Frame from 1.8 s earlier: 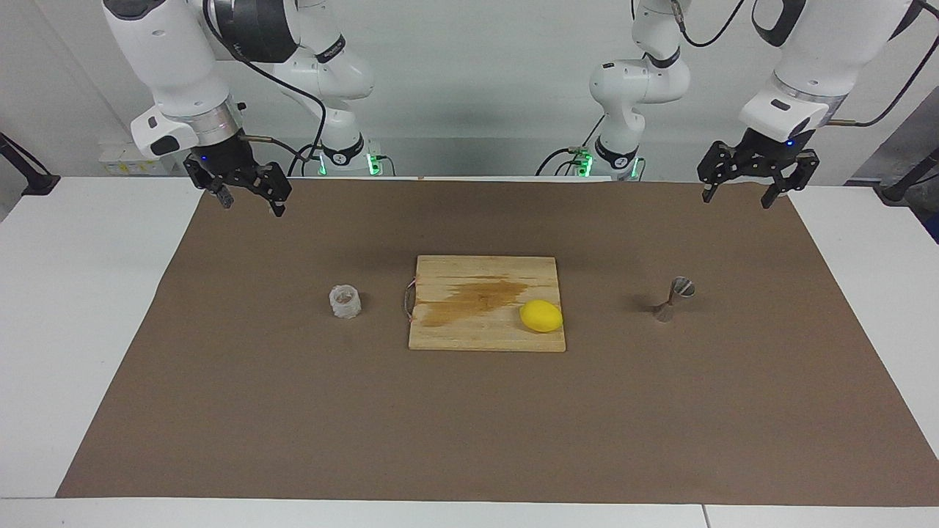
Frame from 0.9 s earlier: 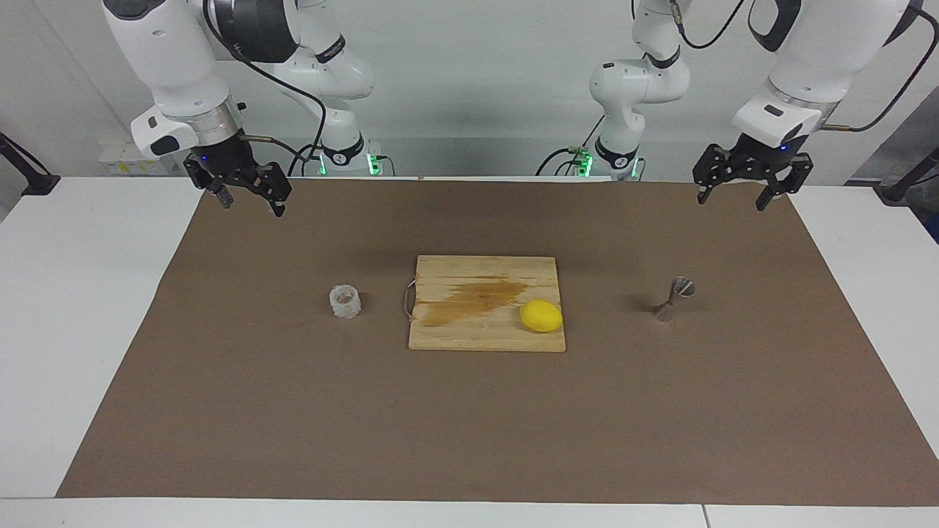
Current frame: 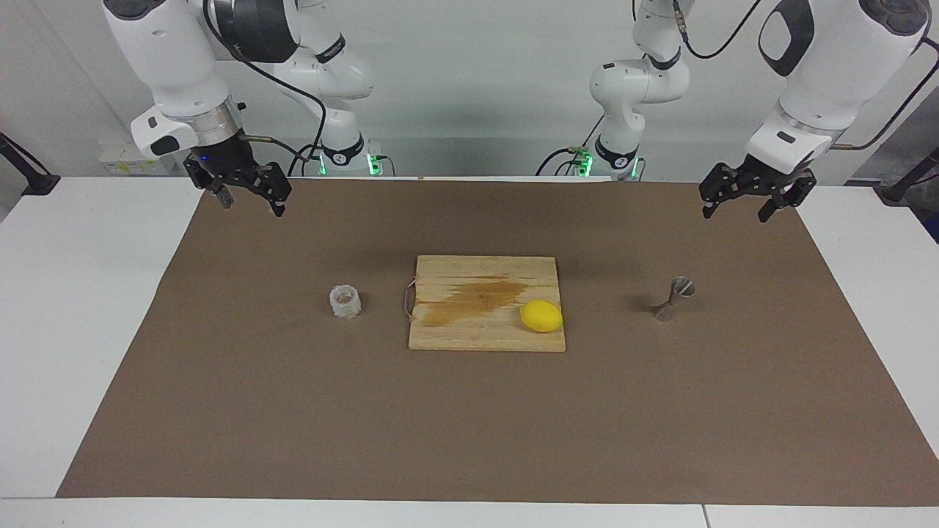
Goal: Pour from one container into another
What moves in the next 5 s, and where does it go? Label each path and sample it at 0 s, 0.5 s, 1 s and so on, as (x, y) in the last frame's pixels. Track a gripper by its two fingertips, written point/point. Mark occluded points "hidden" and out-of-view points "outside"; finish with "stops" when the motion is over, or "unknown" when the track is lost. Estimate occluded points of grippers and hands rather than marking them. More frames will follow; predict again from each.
robot's left gripper: (709, 215)/(761, 218) (725, 236)/(760, 229) (727, 254)/(746, 235) (739, 281)/(739, 252) (722, 304)/(715, 270) (705, 311)/(698, 276) (697, 313)/(687, 278) (691, 313)/(681, 278) (688, 314)/(677, 279) stops

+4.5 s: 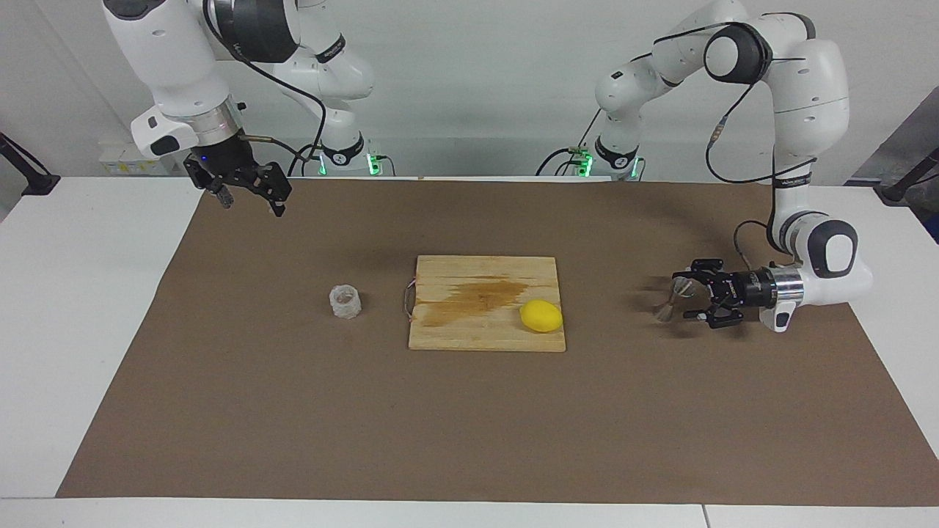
metal jigger: (673, 299) (673, 299) (673, 299) (673, 299) (673, 299) (673, 299) (673, 299) (671, 299) (669, 297) (657, 294) (632, 287)
robot's left gripper: (686, 314)/(675, 279) (683, 313)/(673, 281) (681, 311)/(673, 283) (679, 308)/(672, 285) (677, 305)/(670, 284) (676, 305)/(670, 284) (674, 304)/(669, 287) (673, 302)/(668, 288) (673, 301)/(669, 287) (659, 298)/(655, 284) (636, 290)/(632, 275)

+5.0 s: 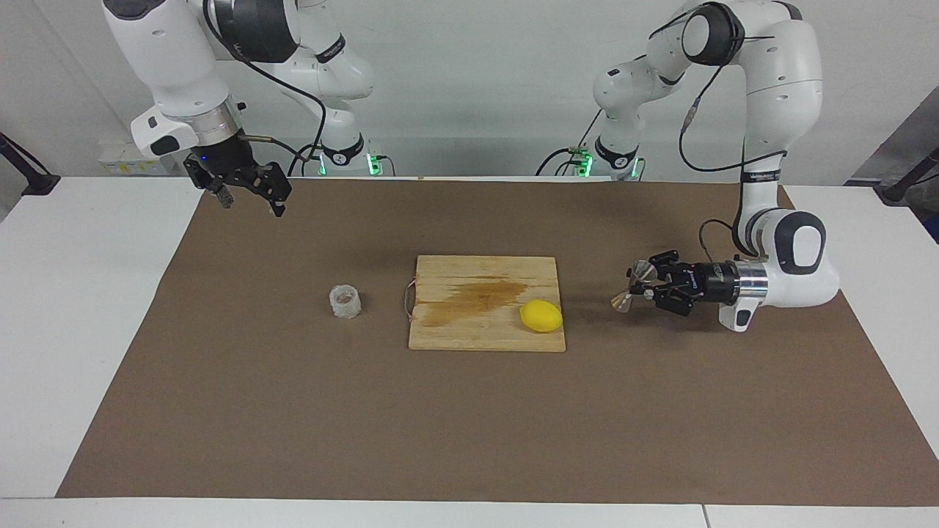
metal jigger: (631, 286) (579, 282) (534, 279) (502, 279) (497, 279) (492, 279) stops
robot's left gripper: (633, 290)/(630, 275) (579, 286)/(576, 271) (532, 286)/(529, 271) (500, 285)/(497, 270) (491, 284)/(488, 270) (490, 286)/(487, 273) (486, 287)/(483, 275) (483, 287)/(481, 275) (483, 289)/(480, 275) (491, 297)/(484, 266) (494, 299)/(486, 267)

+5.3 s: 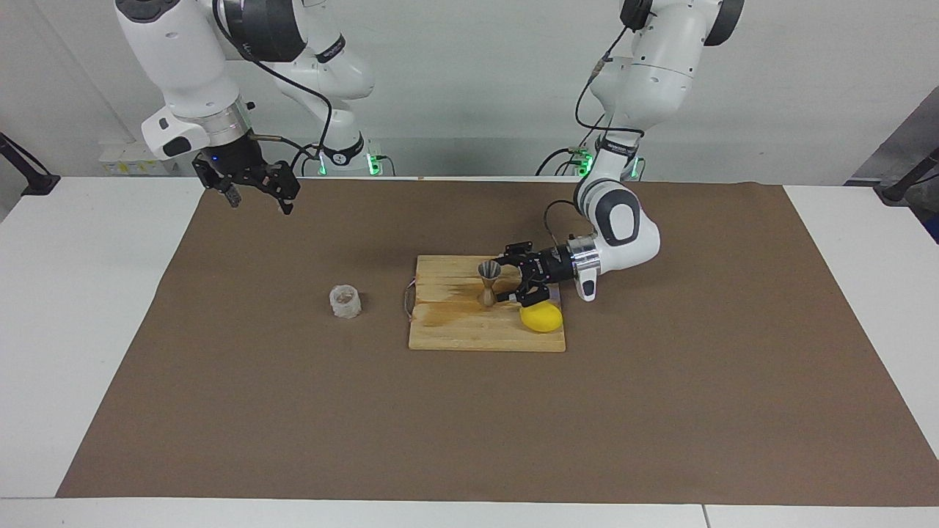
small translucent cup: (345, 301) (345, 301) (345, 301) (345, 301) (345, 301) (345, 301) (347, 301) (348, 301) (371, 298) (397, 295) (423, 281)
robot's left gripper: (498, 300)/(489, 269) (523, 298)/(515, 266) (554, 287)/(550, 254) (593, 279)/(595, 246) (629, 284)/(637, 254) (673, 295)/(692, 270) (705, 292)/(744, 279) (720, 259)/(771, 258) (717, 223)/(770, 226) (711, 227)/(766, 230) (712, 216)/(766, 222)
robot's right gripper: (239, 204)/(287, 211) (256, 214)/(308, 209) (277, 249)/(320, 225) (302, 283)/(328, 250) (327, 304)/(342, 270) (328, 315)/(340, 282) (342, 323)/(352, 291) (347, 318)/(353, 300) (362, 321)/(367, 303) (394, 315)/(401, 296) (415, 301)/(423, 281)

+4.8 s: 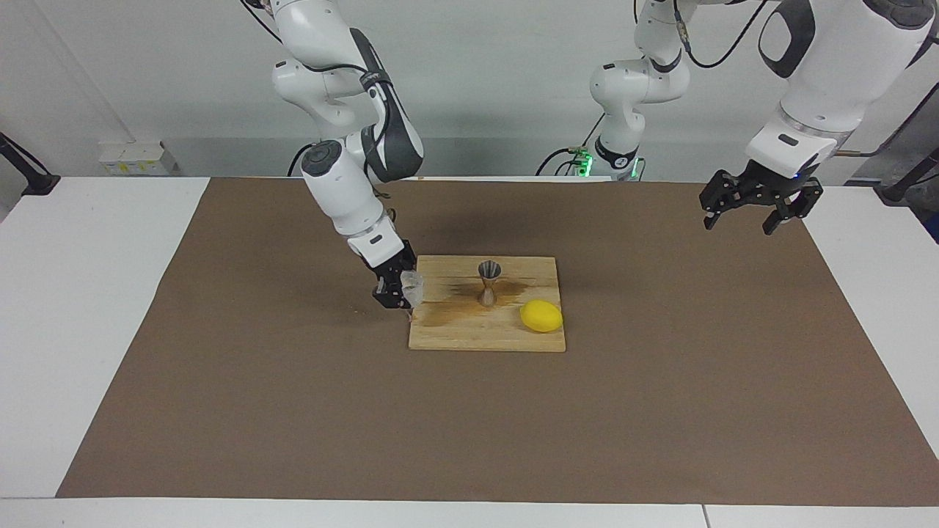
small translucent cup: (411, 287) (445, 268) (453, 264) (455, 270) (461, 272) (460, 269) (464, 266) (468, 264) stops
robot's left gripper: (712, 224)/(766, 228) (710, 204)/(764, 209) stops
robot's right gripper: (407, 308)/(414, 289) (436, 288)/(444, 270) (441, 283)/(449, 265) (442, 289)/(449, 271) (451, 291)/(455, 274) (453, 284)/(453, 268) (459, 284)/(458, 268) (466, 282)/(463, 267) stops

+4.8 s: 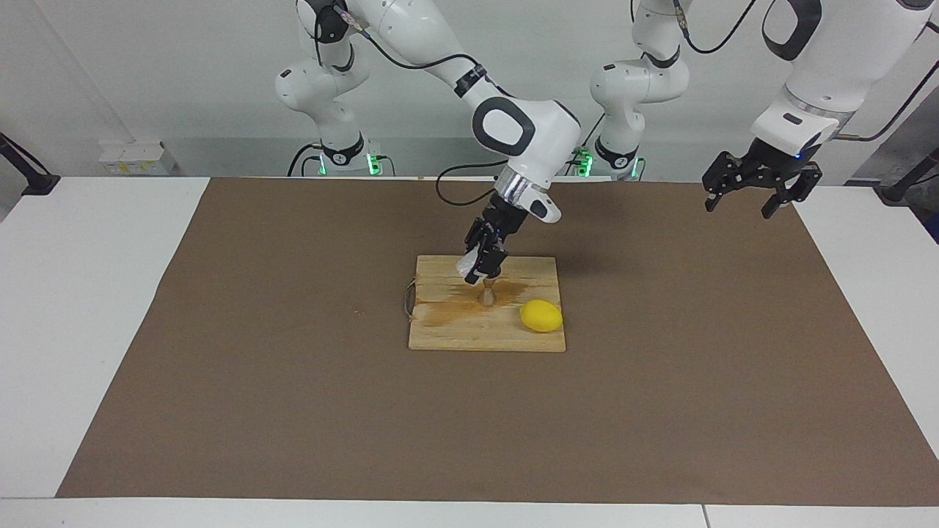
small translucent cup: (471, 265) (472, 265) (469, 265) (466, 264) (462, 266) (452, 267) (420, 280) (389, 287) (368, 292) (360, 294) (358, 296)
robot's right gripper: (469, 283)/(463, 271) (469, 283)/(463, 271) (467, 283)/(461, 270) (463, 281)/(460, 268) (460, 283)/(460, 268) (440, 284)/(446, 266) (417, 297)/(422, 278) (385, 308)/(389, 287) (366, 307)/(369, 288) (361, 311)/(363, 292) (358, 314)/(361, 296)

